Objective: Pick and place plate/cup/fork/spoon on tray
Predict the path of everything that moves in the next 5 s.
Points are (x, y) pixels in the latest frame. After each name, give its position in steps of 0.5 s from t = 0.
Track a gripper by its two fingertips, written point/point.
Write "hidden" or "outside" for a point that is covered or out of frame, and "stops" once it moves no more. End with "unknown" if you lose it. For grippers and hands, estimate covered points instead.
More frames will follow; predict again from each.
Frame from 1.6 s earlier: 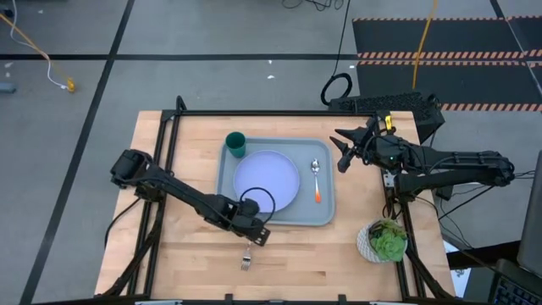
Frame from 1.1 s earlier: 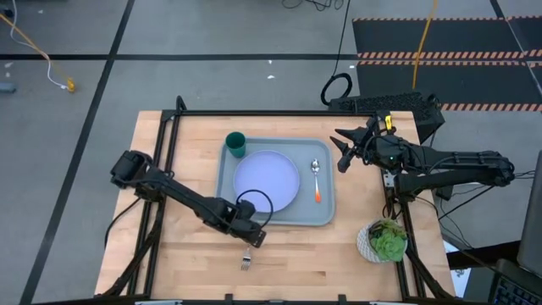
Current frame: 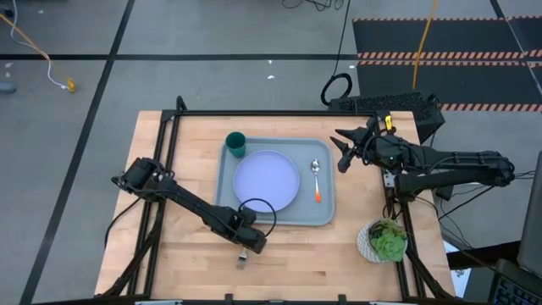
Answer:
fork with orange handle: (247, 247) (247, 254) (251, 256) (270, 241) (277, 235) stops
robot's left gripper: (246, 238)/(251, 241) (247, 246)/(247, 246) (256, 254)/(256, 255) (273, 240)/(273, 241) (275, 235)/(275, 236) (286, 233)/(285, 236) (286, 220)/(286, 224) (272, 203)/(272, 208) (243, 203)/(243, 208) (238, 212)/(238, 216) (237, 215)/(236, 219)
robot's right gripper: (332, 136)/(336, 130) (332, 136)/(336, 130) (332, 136)/(336, 131) (330, 137)/(334, 131) (329, 144)/(332, 137) (326, 151)/(329, 144) (313, 186)/(314, 177) (297, 219)/(296, 210) (283, 227)/(282, 220) (272, 231)/(271, 223) (275, 237)/(275, 229)

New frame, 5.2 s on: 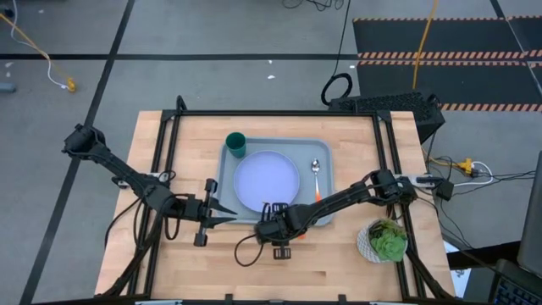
fork with orange handle: (280, 235) (280, 235) (279, 235) (274, 238) (272, 248) (287, 189) (296, 185) (305, 182) (309, 180) (307, 181) (306, 183)
robot's left gripper: (237, 215)/(236, 219) (237, 215)/(236, 220) (235, 220)/(234, 225) (234, 221)/(233, 226) (233, 217)/(232, 221) (230, 184)/(230, 189) (233, 186)/(234, 191) (230, 183)/(231, 188) (227, 179)/(229, 184) (218, 183)/(219, 188) (206, 200)/(205, 205)
robot's right gripper: (275, 237)/(275, 230) (273, 238)/(273, 231) (273, 238)/(273, 233) (274, 240)/(274, 240) (272, 245)/(272, 245) (289, 186)/(289, 186) (302, 172)/(302, 172) (304, 174)/(304, 174) (305, 174)/(305, 174) (303, 178)/(303, 178) (303, 179)/(303, 179)

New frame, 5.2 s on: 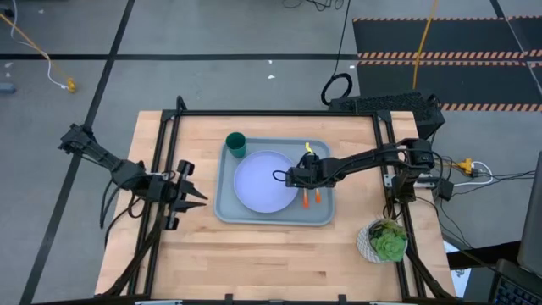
robot's right gripper: (303, 180)/(303, 180) (304, 180)/(304, 180) (304, 180)/(304, 180) (303, 180)/(304, 180) (303, 179)/(304, 179) (303, 180)/(304, 180) (303, 179)/(305, 179) (301, 178)/(307, 178) (301, 176)/(307, 176) (301, 172)/(308, 172) (302, 173)/(308, 170)

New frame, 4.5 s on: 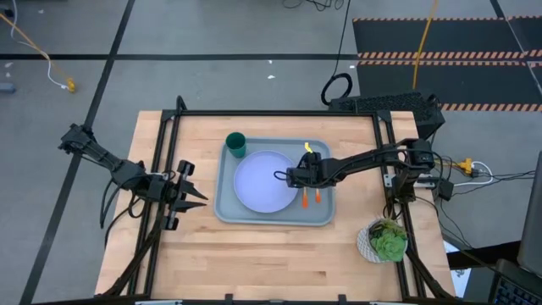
robot's left gripper: (207, 199)/(206, 204) (211, 199)/(210, 203) (219, 187)/(219, 191) (223, 173)/(224, 178) (220, 161)/(221, 165) (199, 143)/(201, 147) stops
robot's right gripper: (301, 172)/(308, 172) (302, 173)/(308, 170) (304, 159)/(309, 154) (296, 145)/(299, 140) (287, 139)/(289, 133) (275, 134)/(275, 133) (281, 131)/(281, 131) (284, 136)/(284, 136) (284, 137)/(284, 137) (286, 139)/(286, 139) (281, 139)/(281, 139)

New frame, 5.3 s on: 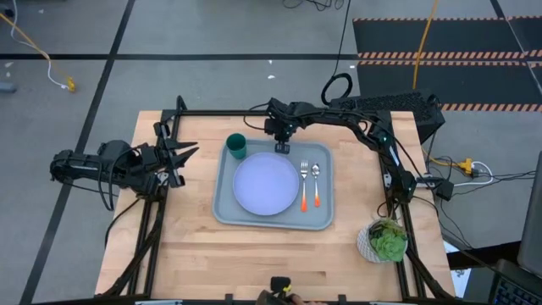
robot's left gripper: (199, 143)/(200, 147) (199, 143)/(200, 147) (199, 143)/(201, 148) (200, 144)/(202, 148) (202, 145)/(203, 149) (204, 139)/(205, 143) (205, 138)/(207, 142) (206, 137)/(207, 141) (209, 125)/(211, 128) (223, 124)/(224, 125) (230, 120)/(230, 120)
robot's right gripper: (275, 138)/(275, 138) (269, 142)/(269, 142) (270, 131)/(270, 131) (282, 134)/(282, 134) (305, 136)/(305, 136) (301, 133)/(301, 133) (293, 134)/(293, 134) (293, 135)/(293, 135) (309, 127)/(309, 127) (305, 133)/(305, 133) (303, 137)/(303, 137)

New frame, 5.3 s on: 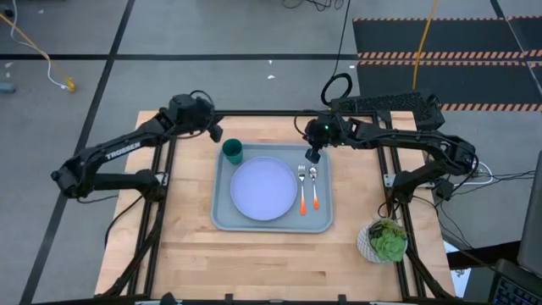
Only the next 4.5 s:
robot's left gripper: (223, 116)/(223, 116) (217, 117)/(217, 117) (218, 123)/(219, 123) (214, 135)/(214, 135) (218, 138)/(218, 138) (222, 139)/(222, 139) (226, 141)/(226, 141) (230, 140)/(230, 140) (225, 145)/(225, 145) (224, 147)/(224, 147)
robot's right gripper: (303, 137)/(303, 137) (303, 134)/(303, 134) (311, 141)/(311, 141) (313, 144)/(313, 144) (319, 139)/(319, 139) (316, 139)/(316, 139) stops

